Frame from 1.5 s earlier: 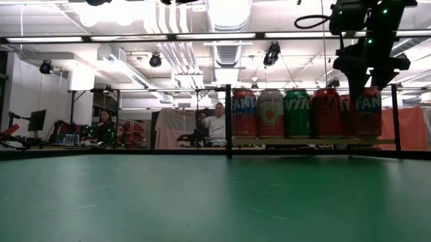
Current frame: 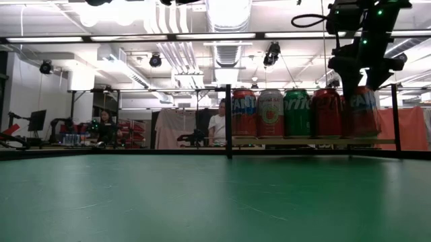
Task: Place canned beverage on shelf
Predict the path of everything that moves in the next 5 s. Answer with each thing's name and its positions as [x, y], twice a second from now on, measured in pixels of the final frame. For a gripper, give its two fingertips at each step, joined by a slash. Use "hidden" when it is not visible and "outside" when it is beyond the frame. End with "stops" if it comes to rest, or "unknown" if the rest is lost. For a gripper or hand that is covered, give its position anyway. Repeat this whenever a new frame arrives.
robot's left gripper: outside outside outside outside outside outside outside outside outside [104, 7]/outside [102, 25]/[78, 1]
robot's right gripper: [347, 99]/[365, 97] [347, 98]/[365, 96] [345, 97]/[363, 93] [348, 72]/[363, 74] [390, 86]/[390, 86] [376, 94]/[376, 94] [375, 89]/[375, 89] [345, 31]/[345, 31] [332, 19]/[332, 19] [331, 32]/[331, 32] [333, 29]/[333, 29]

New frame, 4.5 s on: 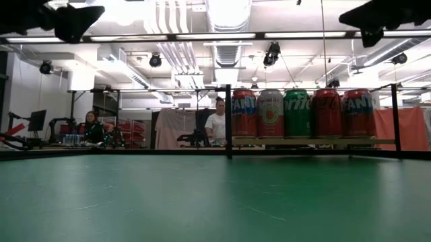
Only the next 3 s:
robot's left gripper: [104, 7]/outside [102, 25]/[78, 1] [107, 44]/[100, 27] [109, 52]/[104, 33] [110, 55]/[105, 36] stops
robot's right gripper: [331, 32]/[331, 32] [333, 29]/[333, 29] [332, 57]/[332, 57] [328, 84]/[328, 84] stops

